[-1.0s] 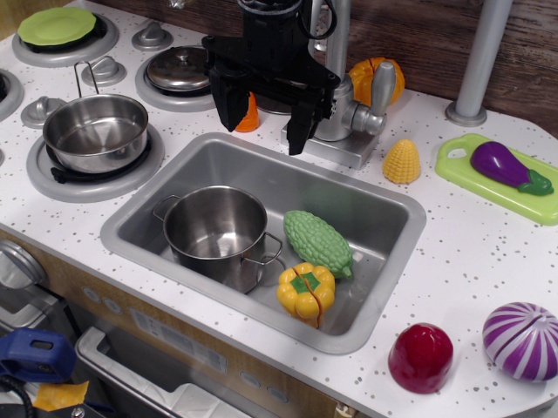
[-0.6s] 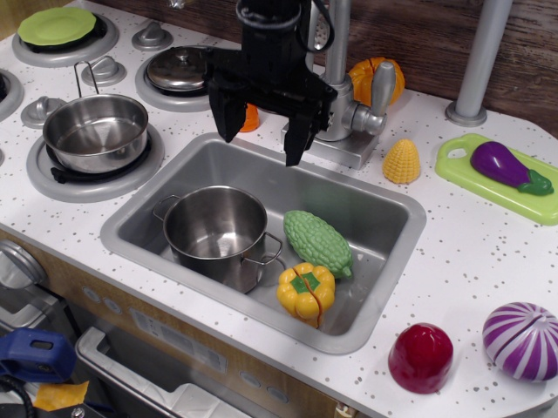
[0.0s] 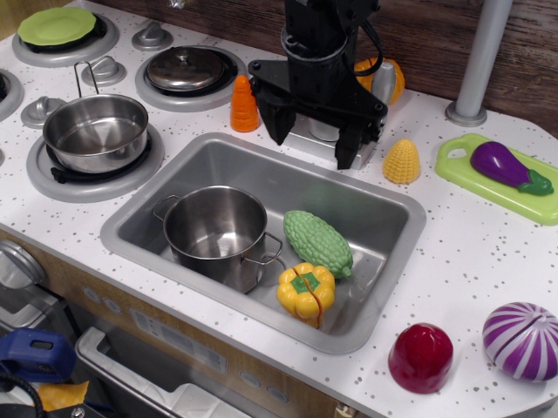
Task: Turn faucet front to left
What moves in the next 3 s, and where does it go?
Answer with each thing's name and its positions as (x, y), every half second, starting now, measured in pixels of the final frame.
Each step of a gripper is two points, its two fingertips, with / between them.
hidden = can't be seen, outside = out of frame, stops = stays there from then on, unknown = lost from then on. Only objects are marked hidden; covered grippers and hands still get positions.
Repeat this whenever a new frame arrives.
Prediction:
black robot gripper: (279, 145)/(343, 169) (311, 117)/(375, 141) (306, 105)/(366, 130) (275, 80)/(328, 106) (255, 60)/(303, 86) (255, 58)/(299, 84) (255, 54)/(295, 80)

